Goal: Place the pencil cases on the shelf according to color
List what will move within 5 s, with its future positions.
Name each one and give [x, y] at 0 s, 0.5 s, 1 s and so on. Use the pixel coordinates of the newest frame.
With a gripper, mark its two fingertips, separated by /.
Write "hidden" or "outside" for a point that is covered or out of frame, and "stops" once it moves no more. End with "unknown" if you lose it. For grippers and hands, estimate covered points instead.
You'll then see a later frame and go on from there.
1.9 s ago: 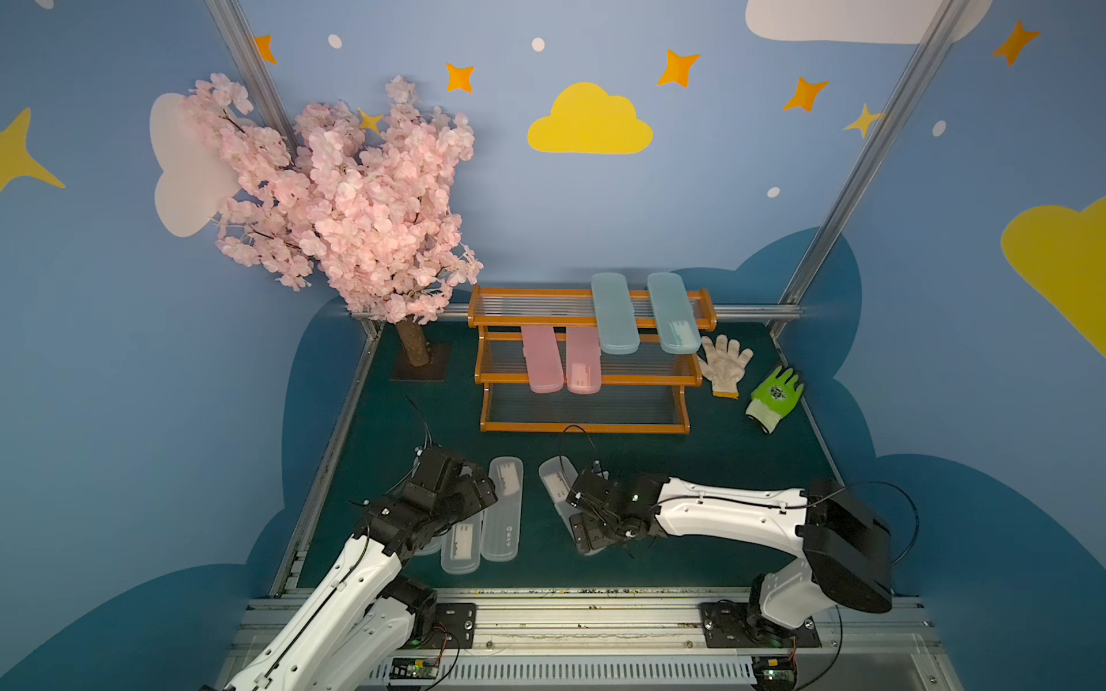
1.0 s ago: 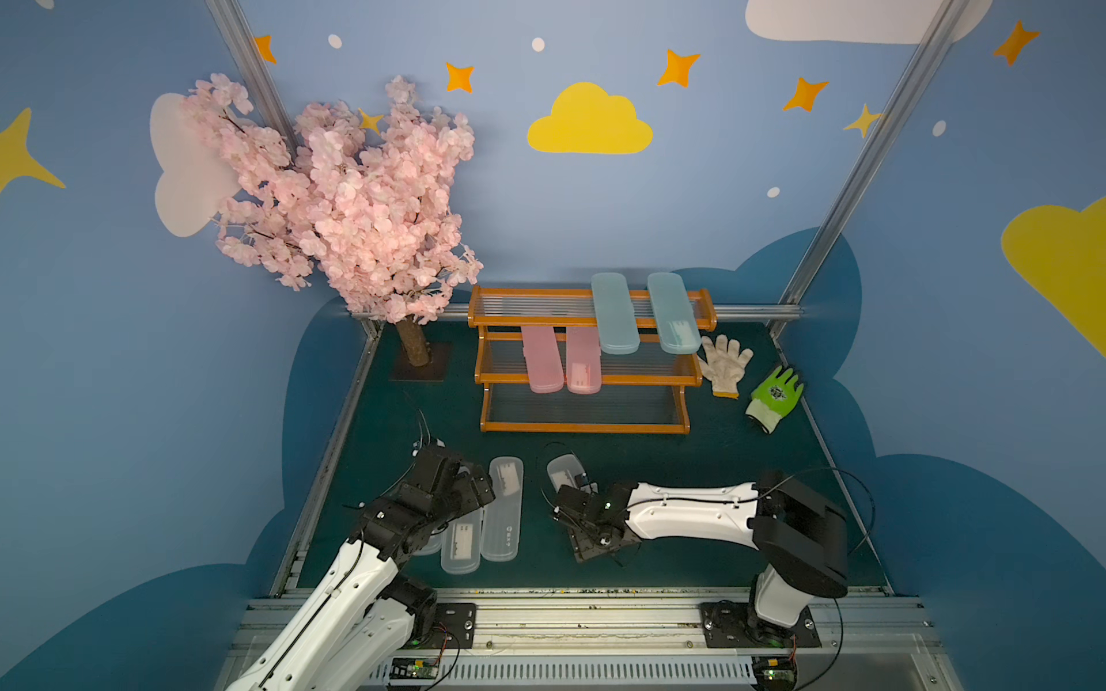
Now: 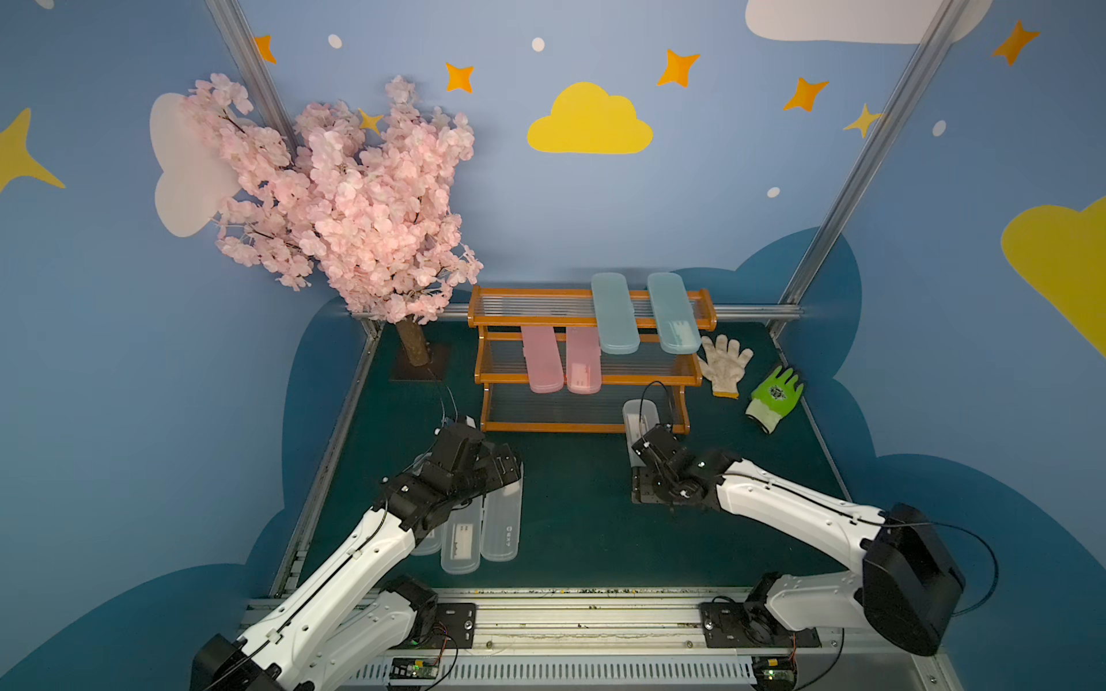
clear pencil case: [645, 441] [631, 418] [627, 423] [627, 423] [629, 425] [627, 416] stops
robot's left gripper: [480, 472]/[519, 456] [481, 471]/[521, 457] [481, 475]/[521, 462] [475, 477]/[515, 465] [470, 484]/[511, 472] [470, 490]/[511, 477] [475, 505]/[515, 491] [480, 521]/[523, 512] [528, 512]/[573, 512] [480, 497]/[525, 487] [488, 501]/[531, 494]
robot's right gripper: [635, 486]/[668, 487] [625, 458]/[655, 459] [619, 455]/[653, 456] [621, 456]/[661, 458] [640, 486]/[654, 488] [624, 447]/[636, 449] [620, 449]/[635, 450] [618, 477]/[649, 477] [641, 494]/[678, 495] [629, 504]/[665, 504] [609, 510]/[645, 506]

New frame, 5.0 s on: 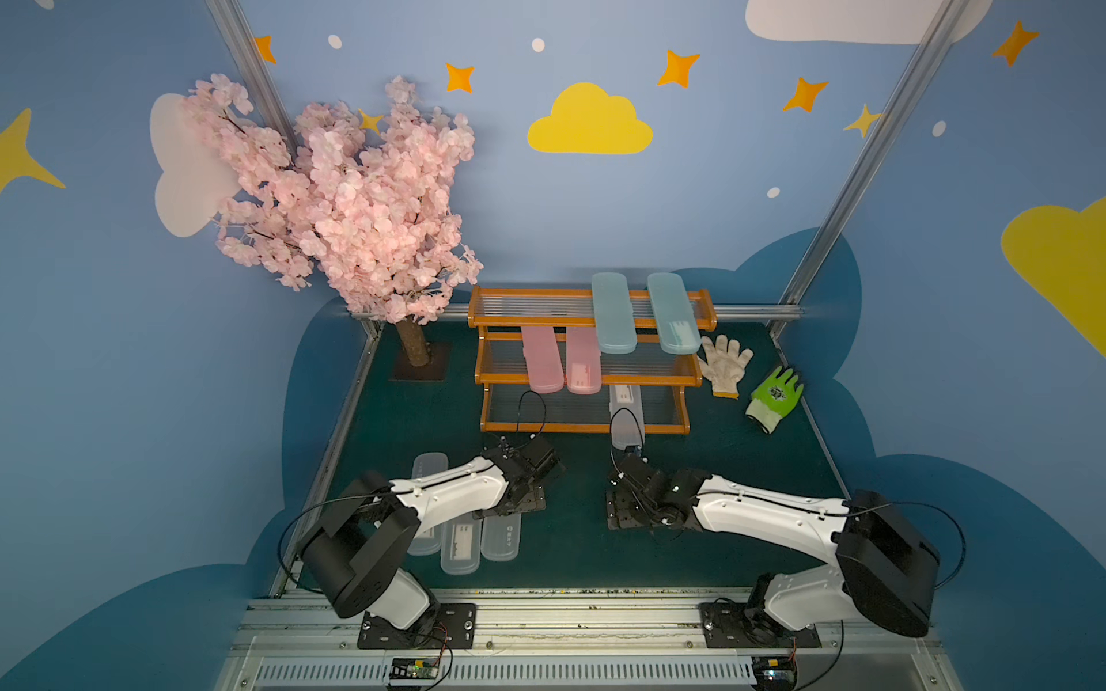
clear pencil case: [503, 508] [553, 506] [553, 506] [552, 506] [553, 506] [569, 488] [587, 449] [580, 428] [578, 421] stops
robot's left gripper: [488, 501]/[531, 494] [534, 505]/[577, 501] [471, 499]/[515, 483] [442, 512]/[485, 491] [440, 512]/[484, 491] [441, 506]/[486, 489] [447, 498]/[492, 483] [446, 492]/[491, 477] [446, 499]/[490, 484] [444, 501]/[488, 484] [441, 510]/[485, 493]
robot's right gripper: [609, 510]/[645, 506] [619, 507]/[656, 504] [588, 528]/[629, 520] [545, 538]/[586, 528] [549, 552]/[588, 541] [571, 545]/[603, 537] [584, 498]/[616, 494] [568, 459]/[598, 458] [565, 446]/[595, 447] [560, 448]/[597, 449] [570, 461]/[589, 461]

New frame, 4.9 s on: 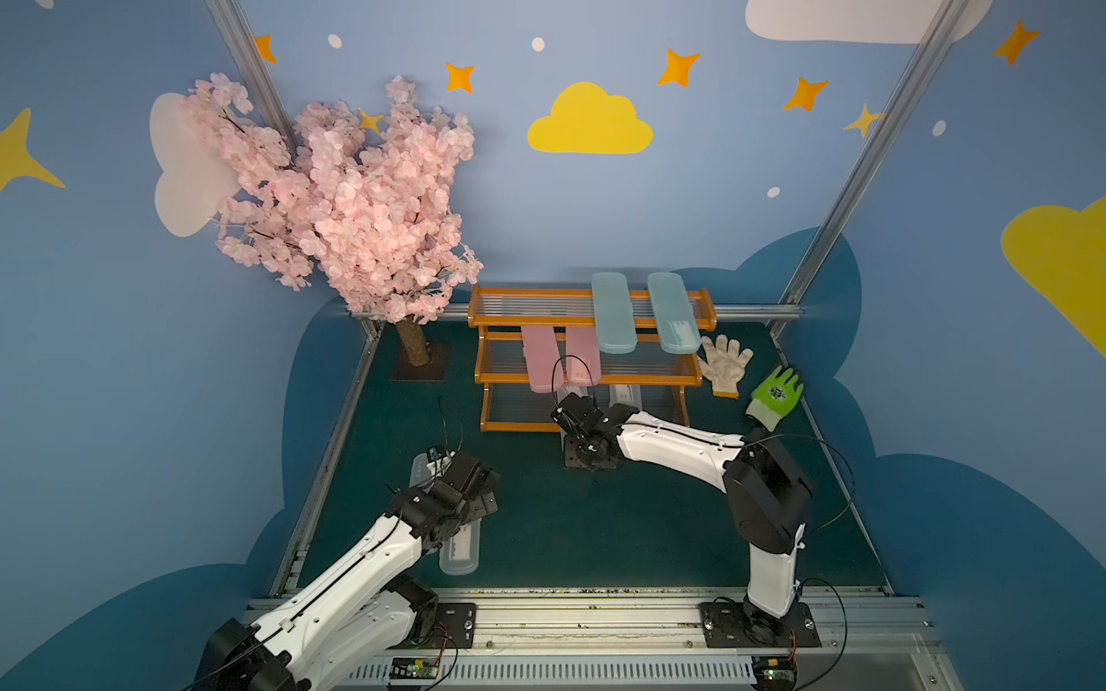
clear pencil case: [461, 520] [461, 520] [461, 520] [461, 520] [461, 520] [476, 516] [523, 506] [532, 504] [532, 504] [532, 476] [514, 430]
robot's left gripper: [441, 508]/[485, 490] [448, 513]/[491, 496] [458, 516]/[500, 501] [437, 508]/[481, 488] [434, 521]/[478, 502] [456, 515]/[497, 499] [514, 501]/[555, 488] [428, 504]/[467, 476] [405, 508]/[441, 474] [415, 506]/[451, 474] [416, 505]/[453, 474]
robot's right gripper: [570, 458]/[592, 459] [569, 451]/[585, 451] [567, 461]/[594, 460] [571, 486]/[600, 482] [554, 514]/[584, 505] [570, 511]/[602, 502] [583, 512]/[620, 503] [539, 530]/[579, 514] [528, 545]/[566, 528] [540, 533]/[572, 521] [508, 472]/[540, 467]

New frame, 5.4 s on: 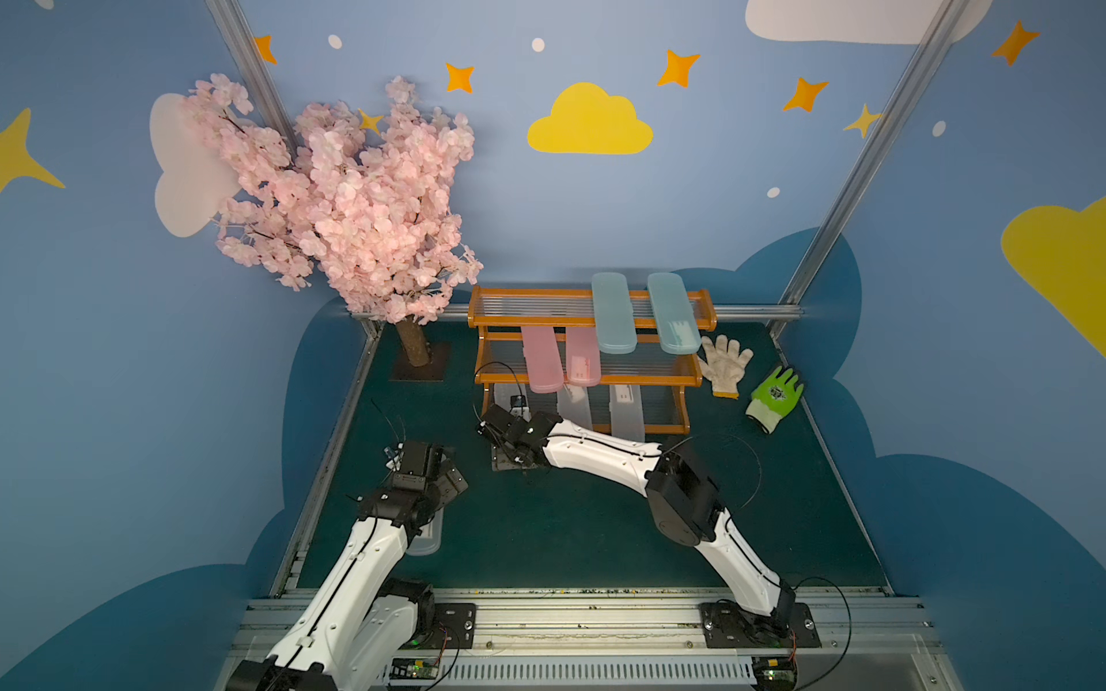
clear pencil case: [425, 503] [425, 503] [425, 503] [425, 503] [429, 502] [444, 496] [461, 489] [461, 489] [461, 488] [491, 490] [560, 482]
robot's left gripper: [416, 503]/[453, 474] [418, 506]/[456, 479] [421, 513]/[460, 487] [445, 508]/[488, 488] [393, 514]/[426, 477] [435, 503]/[468, 473] [429, 504]/[467, 475] [393, 493]/[427, 457] [390, 499]/[425, 462] [388, 496]/[423, 459] [396, 498]/[432, 462]
robot's right gripper: [502, 454]/[533, 451] [491, 440]/[527, 440] [485, 452]/[528, 448] [523, 492]/[565, 479] [518, 507]/[559, 490] [532, 514]/[573, 497] [509, 514]/[548, 493] [461, 524]/[499, 501] [461, 527]/[495, 506] [487, 524]/[516, 507] [554, 520]/[585, 504]

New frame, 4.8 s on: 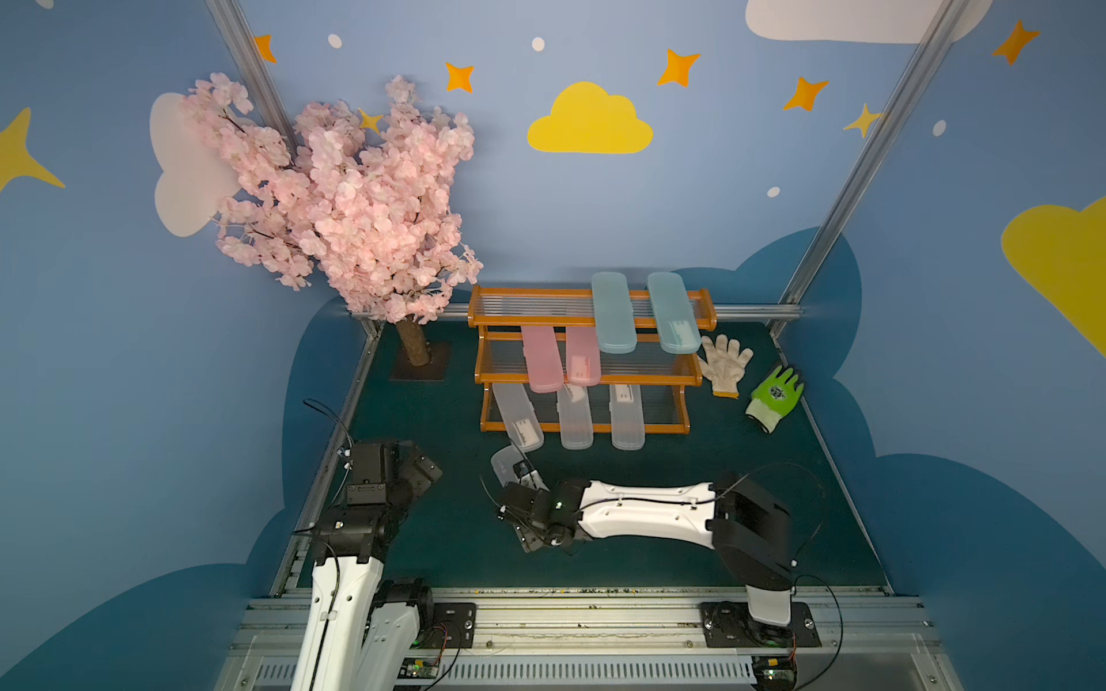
clear pencil case: [525, 494] [600, 468] [657, 442] [663, 429] [660, 418] stops
robot's left gripper: [393, 497]/[428, 461] [404, 497]/[441, 463] [418, 489]/[456, 459] [416, 486]/[455, 457] [420, 486]/[459, 458] [459, 494]/[496, 475] [496, 463]/[510, 456] [514, 434]/[515, 434] [515, 425]/[515, 425] [479, 434]/[516, 420] [409, 444]/[456, 432]
robot's right gripper: [527, 526]/[557, 509] [602, 509]/[635, 499] [652, 476]/[684, 476] [660, 450]/[691, 454] [652, 436]/[682, 440] [643, 431]/[680, 435] [654, 426]/[690, 431] [661, 447]/[695, 450] [664, 449]/[698, 452] [670, 448]/[712, 452] [706, 418]/[750, 422]

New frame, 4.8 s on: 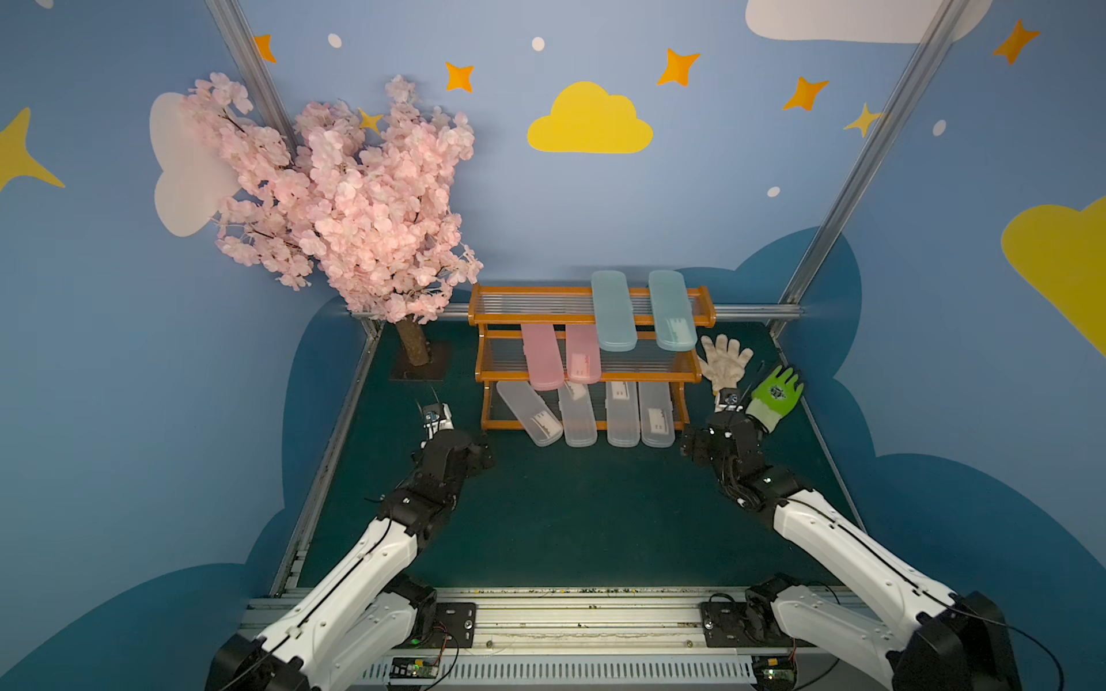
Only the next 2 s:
robot's left gripper: [437, 442]/[482, 432] [390, 451]/[435, 436] [407, 425]/[448, 417] [418, 417]/[459, 413] [418, 417]/[459, 413]

